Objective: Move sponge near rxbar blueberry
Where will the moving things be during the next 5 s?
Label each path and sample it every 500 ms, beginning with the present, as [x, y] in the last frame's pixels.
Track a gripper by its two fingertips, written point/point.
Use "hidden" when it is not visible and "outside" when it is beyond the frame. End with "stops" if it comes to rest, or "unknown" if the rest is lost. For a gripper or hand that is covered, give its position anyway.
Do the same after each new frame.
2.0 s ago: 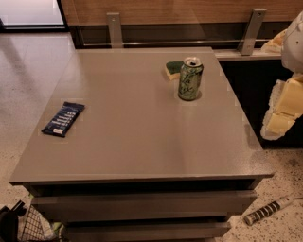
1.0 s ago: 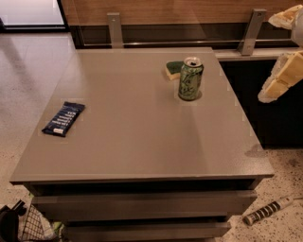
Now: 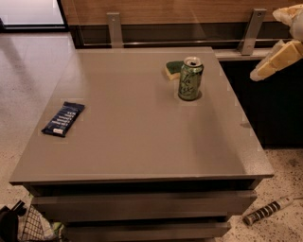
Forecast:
robot gripper: [253, 77]/[274, 14] [244, 74]/[268, 17] [236, 71]/[262, 20] [228, 70]/[254, 25] [219, 72]/[244, 35] [210, 74]/[233, 43] [199, 76]/[221, 49] [193, 76]/[213, 50] [187, 76]/[205, 52] [182, 75]/[198, 53] [179, 74]/[193, 56]

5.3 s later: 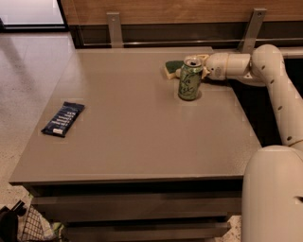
green and yellow sponge: [179, 69] [178, 69] [177, 70] [183, 61] [193, 49] [203, 35] [209, 29] [205, 30] [179, 53] [160, 75] [145, 88]
robot gripper: [177, 73]/[189, 57] [176, 73]/[185, 59] [174, 74]/[182, 62] [181, 65]/[188, 53] [190, 53]/[198, 39] [199, 40]/[210, 25] [204, 33]/[217, 17] [198, 36]/[213, 17] [171, 59]/[187, 39] [152, 82]/[168, 62] [138, 95]/[153, 74]

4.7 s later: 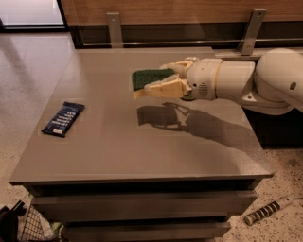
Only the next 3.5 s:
green and yellow sponge: [153, 83] [142, 91] [130, 98] [116, 107] [107, 116] [100, 120] [96, 121] [95, 120]
robot gripper: [146, 89]/[161, 69] [134, 97]/[149, 77] [122, 105]/[136, 84] [108, 114]/[124, 92] [98, 123]/[114, 100] [91, 127]/[107, 103] [87, 129]/[103, 104] [86, 128]/[102, 103]

